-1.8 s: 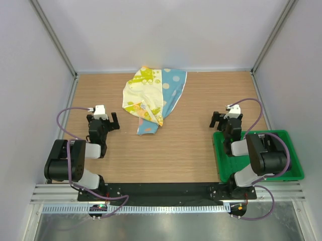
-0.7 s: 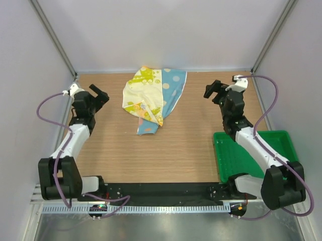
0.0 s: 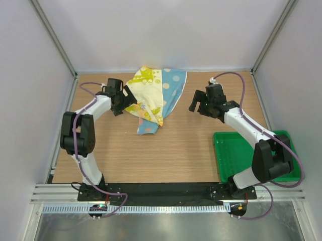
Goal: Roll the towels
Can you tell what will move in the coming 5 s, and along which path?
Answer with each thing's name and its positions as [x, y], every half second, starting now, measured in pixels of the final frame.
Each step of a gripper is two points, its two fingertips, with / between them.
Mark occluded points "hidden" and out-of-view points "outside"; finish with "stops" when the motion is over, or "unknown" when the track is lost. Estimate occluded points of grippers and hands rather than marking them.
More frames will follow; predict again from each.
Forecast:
yellow patterned towel: [145, 95] [145, 95] [146, 95] [136, 96] [108, 104] [104, 105] stops
robot's left gripper: [123, 112]/[136, 103] [128, 113]/[138, 106] [134, 110]/[134, 110] [123, 92]/[123, 92] [82, 113]/[94, 100] [123, 129]/[135, 120] [135, 136]/[145, 126] [142, 132]/[143, 131] [131, 119]/[131, 119] [136, 135]/[145, 128] [140, 134]/[145, 129]
robot's right gripper: [190, 109]/[204, 113] [187, 113]/[202, 116] [185, 125]/[199, 127] [177, 124]/[191, 125] [177, 127]/[192, 128] [179, 127]/[196, 127] [180, 129]/[197, 130] [178, 128]/[195, 129] [169, 117]/[185, 118] [170, 114]/[186, 115] [175, 116]/[190, 117]

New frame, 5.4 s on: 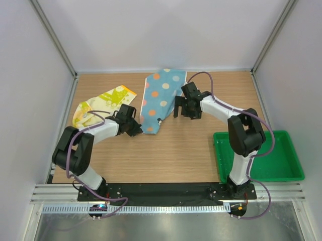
blue polka-dot towel: [160, 98] [159, 97] [159, 97] [157, 105] [157, 118] [159, 131] [159, 131] [159, 131] [159, 131] [158, 132] [156, 134]
robot's left gripper: [141, 131]/[141, 131] [132, 119]/[132, 119] [132, 121]/[132, 121] [125, 121]/[125, 121] [117, 127]/[117, 127] [113, 133]/[113, 133] [116, 131]/[116, 131] stops
robot's right gripper: [175, 117]/[191, 119] [170, 112]/[183, 114] [166, 111]/[173, 112] [168, 120]/[168, 120] [151, 160]/[160, 158] [160, 123]/[174, 122] [180, 106]/[191, 109] [179, 105]/[190, 107] [184, 106]/[185, 106] [186, 107]/[186, 107] [186, 118]/[203, 118]

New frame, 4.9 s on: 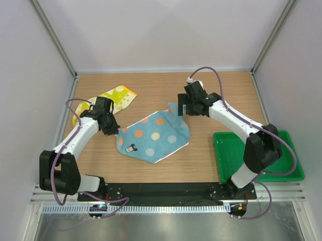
blue polka-dot towel: [155, 135] [158, 133] [160, 132] [160, 132] [160, 132] [160, 132] [157, 117] [158, 115] [160, 126] stops
robot's left gripper: [118, 132]/[118, 132] [118, 133]/[118, 133] [119, 133]/[119, 133] [119, 133]/[119, 133] [120, 133]/[120, 133] [120, 132]/[120, 132] [120, 103]/[120, 103] [108, 114]/[110, 113] [91, 137]/[109, 128] [107, 124]/[122, 116] [118, 123]/[129, 117]
robot's right gripper: [181, 113]/[198, 112] [182, 93]/[198, 96] [176, 97]/[189, 100] [178, 98]/[190, 100] [180, 100]/[184, 100] [182, 99]/[182, 99] [188, 83]/[188, 83] [205, 98]/[210, 100] [204, 118]/[220, 124] [174, 120]/[188, 121] [172, 126]/[186, 126]

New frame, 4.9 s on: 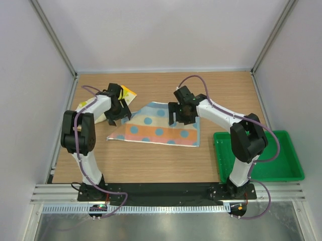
robot's left gripper: [117, 125]/[129, 119] [123, 117]/[126, 115] [120, 113]/[120, 113] [115, 108]/[116, 108] [107, 108]/[117, 105] [110, 140]/[118, 136] [113, 148]/[119, 144] [111, 147]/[116, 144] [113, 148]/[117, 144] [113, 146]/[114, 145] [112, 144]/[113, 144]
robot's right gripper: [171, 124]/[185, 124] [174, 132]/[188, 131] [179, 140]/[192, 138] [182, 142]/[196, 140] [182, 141]/[197, 139] [188, 128]/[204, 128] [188, 134]/[203, 134] [188, 136]/[203, 136] [187, 137]/[202, 137] [187, 139]/[201, 139] [190, 141]/[203, 141]

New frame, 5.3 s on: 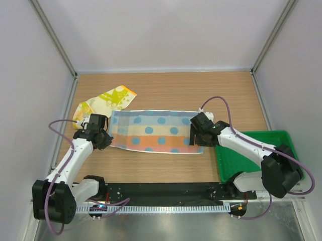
blue polka-dot towel: [156, 132] [155, 132] [154, 133] [156, 133] [156, 132] [157, 131] [156, 128] [156, 126] [156, 123] stops
robot's left gripper: [109, 144]/[109, 143] [106, 144]/[106, 144] [106, 144]/[107, 144] [107, 144]/[107, 144] [108, 144]/[108, 144] [114, 129]/[114, 129] [113, 117]/[113, 117] [114, 117]/[114, 117] [113, 112]/[113, 112] [107, 111]/[117, 104] [108, 115]/[116, 110]
robot's right gripper: [193, 143]/[206, 144] [198, 152]/[208, 153] [198, 152]/[204, 153] [202, 152]/[202, 152] [203, 152]/[204, 152] [201, 133]/[202, 133] [200, 121]/[200, 121] [201, 119]/[202, 119] [199, 115]/[200, 115] [199, 103]/[211, 108] [179, 111]/[181, 111]

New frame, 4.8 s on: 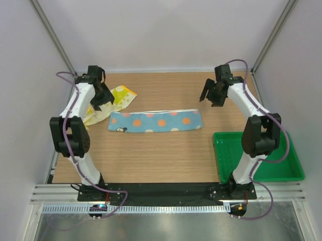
robot's left gripper: [103, 110]/[112, 104] [119, 129]/[126, 125] [117, 130]/[121, 127] [115, 130]/[119, 128] [114, 131]/[118, 128] [112, 131]/[116, 128] [109, 130]/[112, 128] [105, 131]/[108, 129] [105, 131]/[108, 129] [95, 118]/[105, 111] [97, 123]/[107, 116]
robot's right gripper: [200, 101]/[211, 106] [148, 130]/[148, 130] [141, 132]/[141, 132] [143, 133]/[143, 133] [153, 134]/[153, 134] [169, 129]/[169, 129] [175, 127]/[175, 127] [186, 127]/[186, 127] [197, 123]/[199, 123] [206, 111]/[212, 115] [201, 124]/[207, 128]

